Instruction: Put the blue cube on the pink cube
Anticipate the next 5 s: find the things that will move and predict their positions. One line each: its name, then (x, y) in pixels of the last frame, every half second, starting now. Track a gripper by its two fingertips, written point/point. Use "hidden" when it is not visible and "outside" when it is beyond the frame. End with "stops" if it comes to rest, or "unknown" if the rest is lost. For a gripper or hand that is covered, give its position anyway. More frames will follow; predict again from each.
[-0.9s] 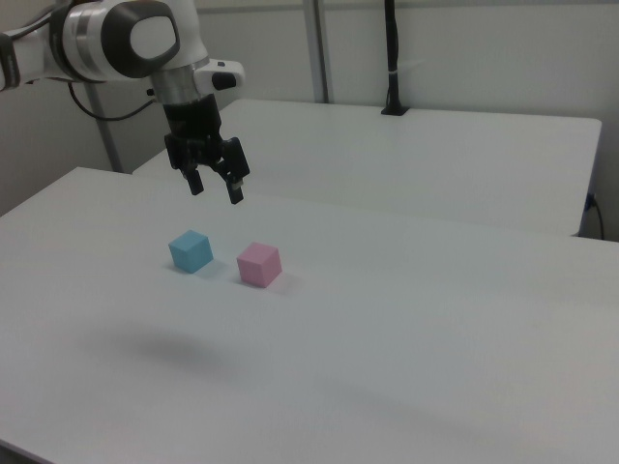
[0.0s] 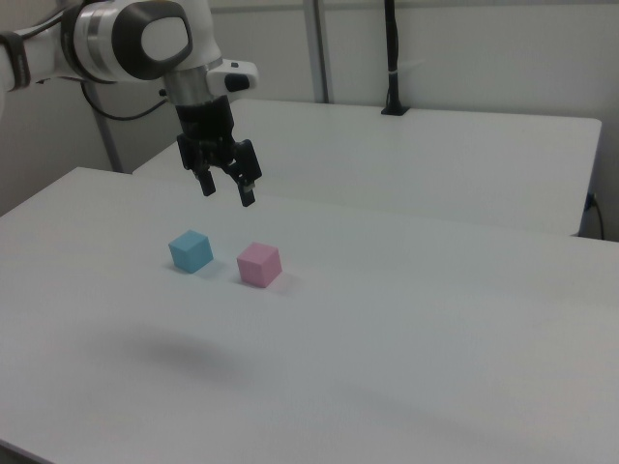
blue cube: (191, 251) (191, 251) (191, 251) (191, 251) (191, 251) (194, 248) (208, 239) (244, 224) (251, 229) (253, 237) (254, 241)
gripper: (249, 204)/(213, 195) (245, 206)/(210, 195) (200, 223)/(172, 210) (196, 252)/(171, 238) (192, 252)/(169, 238) (200, 254)/(182, 245) (209, 234)/(193, 228) (252, 219)/(234, 215) (265, 235)/(244, 232) (274, 222)/(241, 218) (248, 186)/(214, 182)

